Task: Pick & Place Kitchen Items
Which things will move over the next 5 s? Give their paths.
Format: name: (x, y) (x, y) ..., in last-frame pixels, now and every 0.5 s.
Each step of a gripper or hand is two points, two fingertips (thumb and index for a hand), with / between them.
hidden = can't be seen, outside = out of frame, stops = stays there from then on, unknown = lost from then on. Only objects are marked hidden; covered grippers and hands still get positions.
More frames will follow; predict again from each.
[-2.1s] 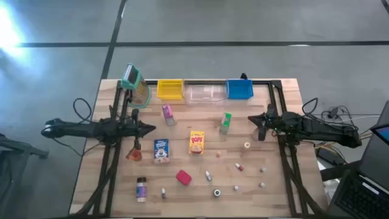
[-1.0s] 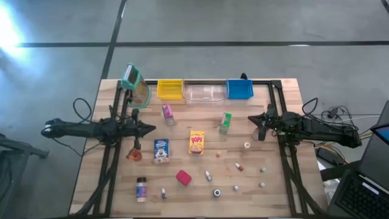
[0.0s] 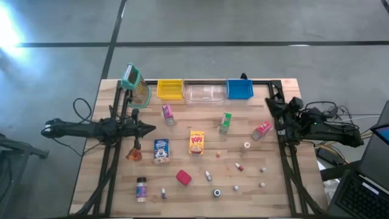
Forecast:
robot's right gripper: (263, 100)/(263, 100) (239, 108)/(239, 105) (238, 111)/(240, 107) (230, 124)/(232, 119) (239, 132)/(243, 127) (248, 137)/(255, 131) (253, 136)/(260, 131) (238, 128)/(244, 124) (232, 128)/(241, 123) (226, 119)/(234, 115) (224, 116)/(234, 113)

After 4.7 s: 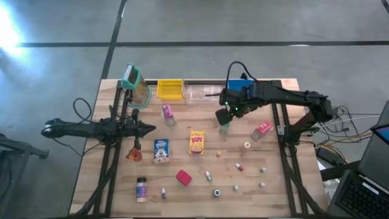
robot's right gripper: (226, 118)/(234, 114) (224, 117)/(235, 114) (223, 112)/(234, 111) (220, 114)/(233, 114) (221, 117)/(233, 118) (220, 121)/(232, 122) (219, 123)/(230, 124) (221, 125)/(230, 126) (219, 123)/(226, 124) (218, 124)/(223, 123) (213, 119)/(218, 117)

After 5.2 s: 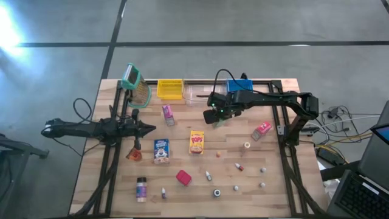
green carton: (221, 118) (218, 111) (217, 101) (217, 88) (216, 75) (217, 79) (217, 83) stops
human hand: outside outside outside outside (239, 206)/(243, 198) (237, 204)/(241, 196) (235, 202)/(239, 193) (234, 201)/(238, 192) (234, 201)/(238, 190) (237, 197)/(243, 191) (247, 204)/(253, 200)
robot's right gripper: (213, 119)/(218, 118) (213, 118)/(217, 116) (205, 98)/(209, 94) (214, 74)/(217, 69) (216, 80)/(218, 75) (216, 83)/(216, 78) (216, 89)/(217, 84) (217, 89)/(217, 83) (217, 89)/(217, 82) (217, 84)/(218, 75) (218, 74)/(220, 67)

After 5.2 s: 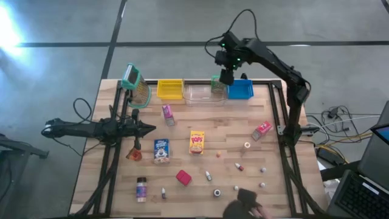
robot's right gripper: (223, 75)/(225, 68) (235, 90)/(238, 84) (250, 104)/(253, 98) (259, 116)/(267, 114) (259, 121)/(270, 124) (260, 121)/(272, 128) (255, 124)/(267, 133) (255, 128)/(265, 135) (257, 131)/(266, 138) (257, 132)/(264, 137) (255, 133)/(261, 136)

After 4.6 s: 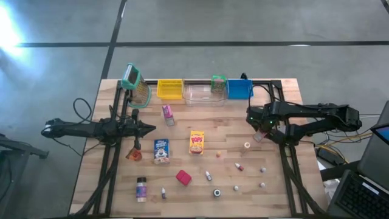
pinkish-red carton: (263, 132) (261, 131) (253, 120) (238, 105) (224, 94) (217, 88) (218, 87) stops
human hand: outside outside outside outside outside (240, 217)/(245, 212) (239, 214)/(243, 208) (239, 210)/(243, 205) (239, 209)/(244, 205) outside outside
robot's right gripper: (257, 132)/(263, 137) (254, 133)/(260, 135) (246, 129)/(252, 128) (234, 111)/(239, 108) (222, 96)/(225, 91) (220, 89)/(222, 83) (219, 91)/(220, 85) (221, 94)/(221, 88) (221, 97)/(222, 91) (221, 97)/(222, 91) (221, 95)/(222, 87)

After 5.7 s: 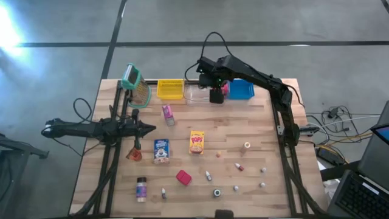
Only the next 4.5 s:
robot's left gripper: (157, 128)/(157, 129) (157, 128)/(157, 129) (157, 128)/(157, 129) (157, 128)/(157, 129) (157, 128)/(157, 129) (157, 128)/(157, 129) (157, 128)/(157, 129) (157, 128)/(157, 129) (156, 128)/(156, 131) (154, 118)/(156, 126)
robot's right gripper: (214, 92)/(214, 84) (213, 97)/(214, 90) (207, 97)/(208, 92) (192, 90)/(193, 86) (210, 99)/(211, 96) (231, 101)/(231, 101) (253, 106)/(253, 106) (259, 113)/(259, 113) stops

